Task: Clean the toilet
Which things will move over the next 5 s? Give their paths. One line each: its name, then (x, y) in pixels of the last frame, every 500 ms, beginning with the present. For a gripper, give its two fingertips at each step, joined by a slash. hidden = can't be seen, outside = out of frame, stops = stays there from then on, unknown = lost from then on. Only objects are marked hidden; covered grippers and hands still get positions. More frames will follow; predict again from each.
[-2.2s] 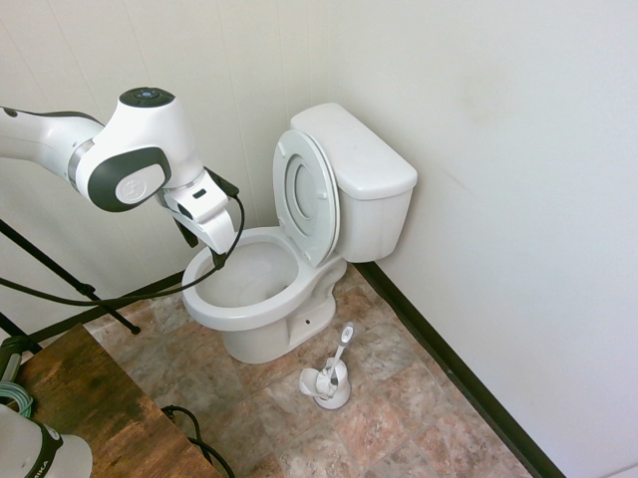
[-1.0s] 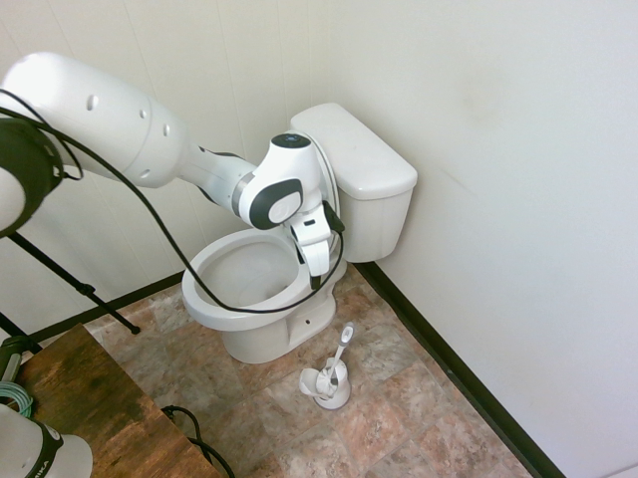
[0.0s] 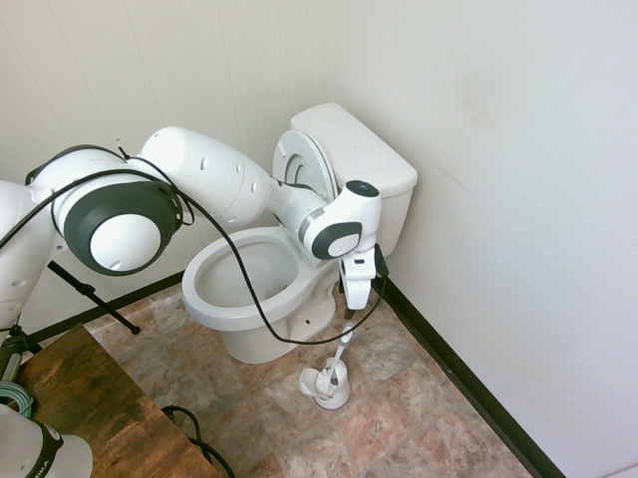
robot gripper: (342, 292)/(348, 319) (343, 303)/(346, 329) (344, 314)/(347, 339) (342, 323)/(345, 347) (340, 326)/(342, 350) (341, 328)/(342, 349) (342, 330)/(343, 347) (344, 336)/(345, 343) (346, 337)/(347, 343) (338, 343)/(339, 349) (327, 347)/(328, 354)

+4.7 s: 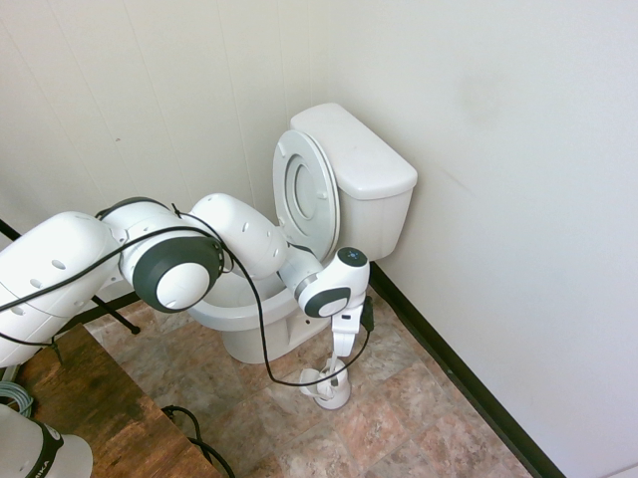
white toilet brush: (330, 369) (321, 369) (319, 346) (317, 320) (316, 298) (292, 262) (265, 236) (248, 238) (253, 241) (260, 248) (265, 249)
robot gripper: (335, 346)/(336, 352) (323, 348)/(324, 355) (319, 319)/(320, 326) (315, 288)/(316, 295) (312, 261)/(313, 268) (285, 224)/(286, 230) (254, 201)/(257, 206) (234, 206)/(237, 211) (240, 209)/(242, 214) (247, 217)/(248, 222) (251, 219)/(252, 224)

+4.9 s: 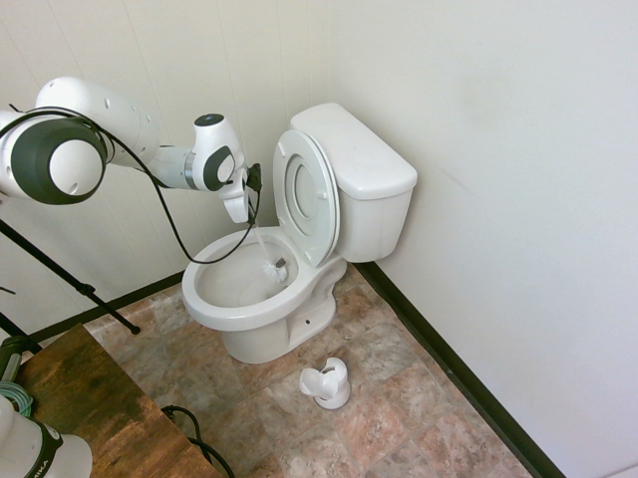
white toilet brush: (265, 249) (263, 250) (254, 253) (241, 263) (232, 273) (255, 279) (268, 266) (272, 255) (262, 249) (256, 241) (262, 233)
robot gripper: (251, 219)/(252, 224) (246, 219)/(247, 224) (230, 222)/(231, 227) (216, 234)/(217, 239) (207, 246)/(209, 251) (236, 257)/(238, 262) (256, 244)/(257, 249) (263, 232)/(265, 237) (251, 222)/(253, 227) (243, 207)/(245, 212) (248, 195)/(249, 200)

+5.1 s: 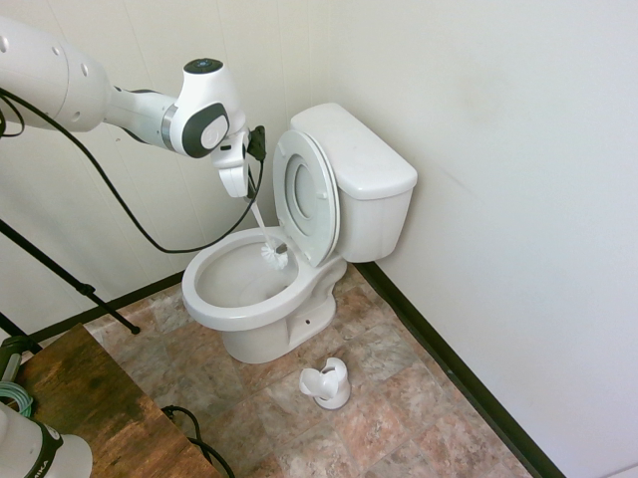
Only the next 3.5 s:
white toilet brush: (265, 231) (302, 257) (326, 287) (335, 297) (328, 317) (319, 334) (318, 344) (320, 353)
robot gripper: (250, 193)/(251, 198) (288, 216)/(289, 221) (314, 251)/(315, 257) (324, 264)/(326, 270) (320, 285)/(322, 291) (314, 304)/(316, 310) (315, 314)/(317, 321) (319, 321)/(321, 328)

